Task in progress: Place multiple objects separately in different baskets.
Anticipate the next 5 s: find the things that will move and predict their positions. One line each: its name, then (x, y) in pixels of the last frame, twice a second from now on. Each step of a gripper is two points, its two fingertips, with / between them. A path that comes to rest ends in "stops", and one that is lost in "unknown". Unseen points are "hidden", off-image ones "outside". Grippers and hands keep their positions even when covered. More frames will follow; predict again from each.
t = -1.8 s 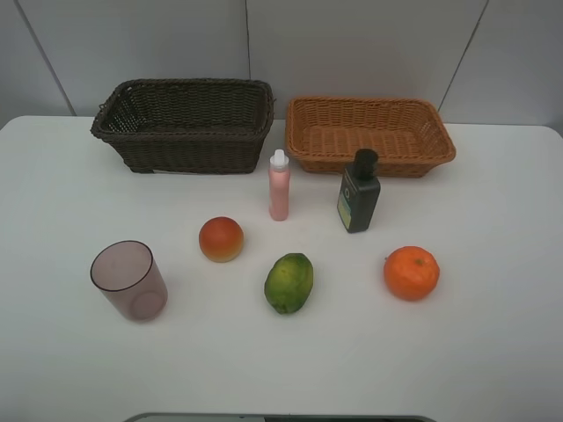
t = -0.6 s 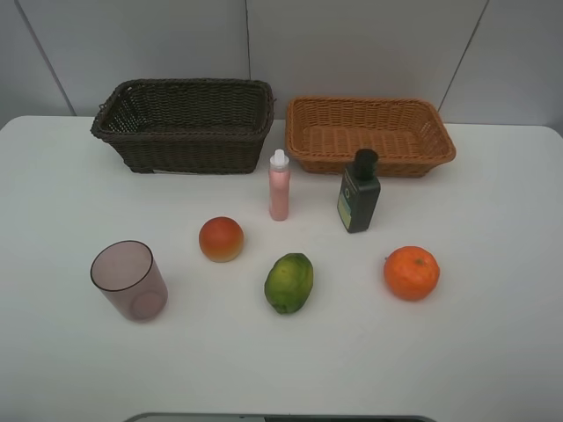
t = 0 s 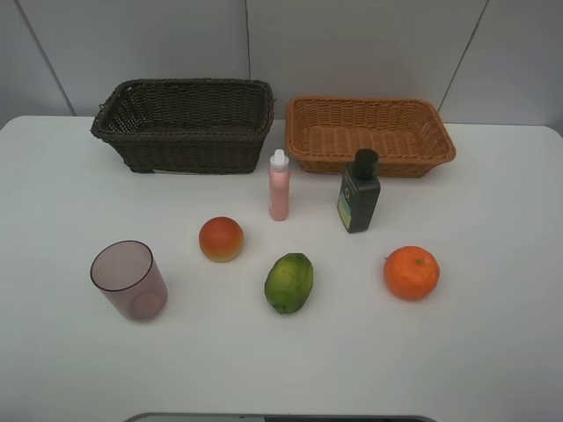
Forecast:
orange: (411, 273) (411, 273) (411, 273) (411, 273) (411, 273) (411, 273) (411, 273) (409, 274) (408, 274) (413, 266) (424, 237)
black robot gripper: outside (503, 149)/(561, 148) (454, 174)/(530, 171) (415, 215)/(490, 216) (383, 251)/(456, 255) (376, 270)/(446, 273) (371, 280)/(440, 283) (373, 283)/(435, 285) (376, 283)/(433, 285) (380, 276)/(439, 276) (389, 247)/(451, 245)

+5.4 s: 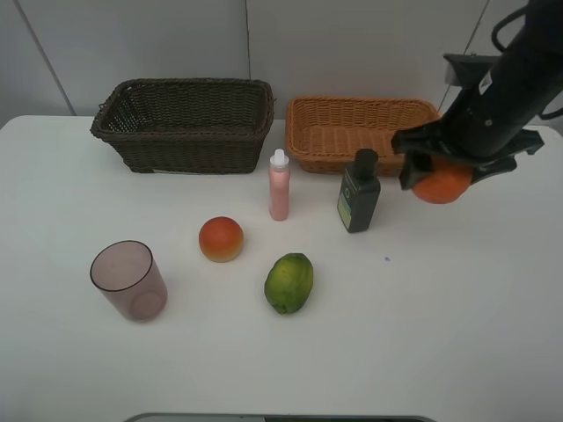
orange: (442, 176) (421, 154) (400, 131) (385, 126) (378, 129) (374, 117) (374, 117) (374, 117) (374, 117) (374, 117) hidden
black robot gripper: (404, 188)/(471, 184) (389, 165)/(446, 160) (374, 143)/(422, 136) (363, 130)/(408, 125) (362, 124)/(412, 119) (364, 114)/(419, 106) (353, 126)/(415, 115) (342, 139)/(411, 125) (337, 155)/(406, 142) (335, 173)/(399, 159) (332, 190)/(388, 176)

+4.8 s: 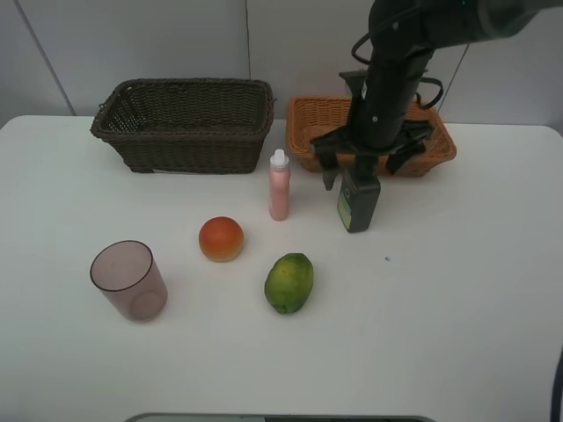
dark green bottle: (359, 192) (360, 192) (361, 193) (340, 166) (290, 103) (234, 60) (216, 88) (216, 107) (224, 119) (227, 122) (227, 122)
black robot gripper: (328, 189)/(391, 173) (337, 192)/(384, 180) (345, 195)/(377, 187) (328, 168)/(352, 162) (278, 103)/(303, 95) (223, 60)/(248, 53) (204, 91)/(228, 85) (203, 111)/(228, 104) (194, 107)/(242, 97) (199, 90)/(259, 81) (219, 82)/(281, 77)

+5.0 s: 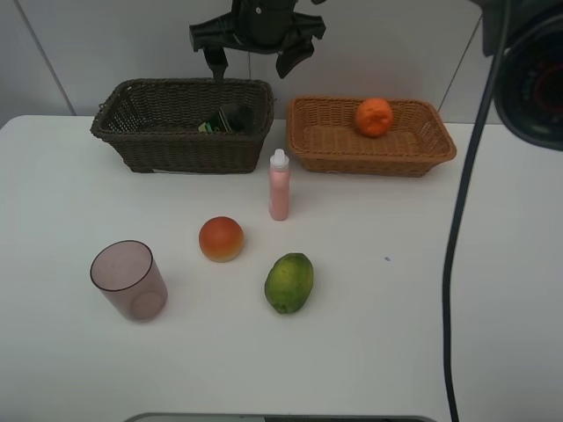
pink bottle with white cap: (279, 186) (279, 186) (279, 186) (279, 186) (279, 186) (279, 186) (279, 186) (280, 183) (289, 173) (280, 112) (209, 41)
black robot gripper: (219, 82)/(281, 77) (225, 83)/(288, 77) (261, 129)/(329, 130) (249, 151)/(317, 149) (248, 172)/(312, 171) (251, 180)/(303, 180) (265, 188)/(291, 187) (269, 186)/(292, 185) (276, 177)/(300, 175) (266, 114)/(294, 106) (194, 38)/(224, 33)

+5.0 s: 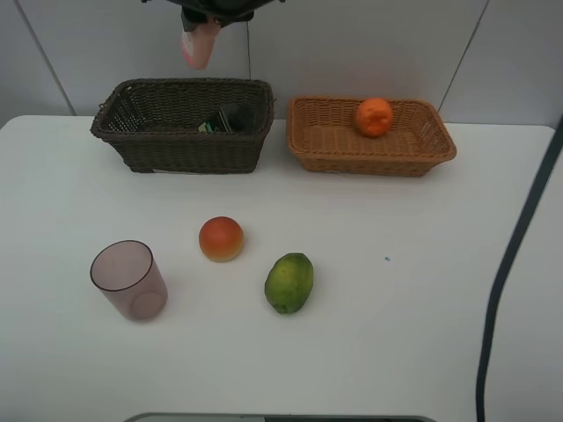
pink bottle with white cap: (202, 35) (187, 66) (171, 97) (173, 114) (176, 122) (175, 127) (174, 132) stops
black robot gripper: (187, 32)/(217, 27) (173, 64)/(198, 61) (158, 96)/(179, 94) (146, 106)/(186, 105) (164, 116)/(218, 113) (206, 133)/(263, 124) (247, 149)/(307, 134) (290, 196)/(359, 186) (274, 226)/(348, 231) (265, 253)/(336, 261) (252, 270)/(320, 282)

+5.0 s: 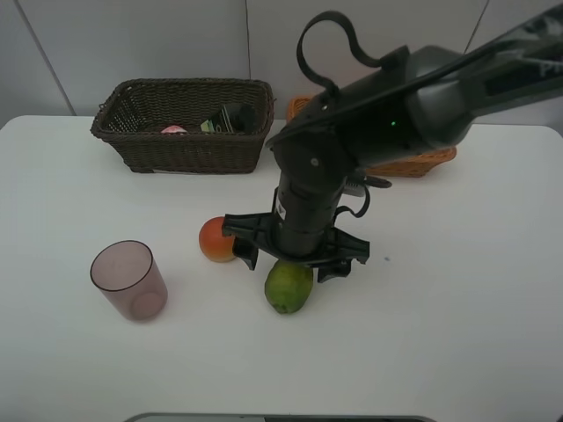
green mango: (289, 283) (289, 283) (289, 283) (290, 283) (293, 284) (295, 245) (359, 185) (406, 111) (410, 117) (397, 128) (385, 135)
black robot gripper: (252, 269)/(319, 281) (258, 278)/(325, 290) (260, 285)/(322, 298) (263, 287)/(320, 298) (266, 287)/(317, 297) (265, 253)/(318, 252) (331, 202)/(382, 183) (381, 119)/(428, 109) (390, 123)/(431, 117) (379, 133)/(418, 129) (373, 132)/(422, 130)

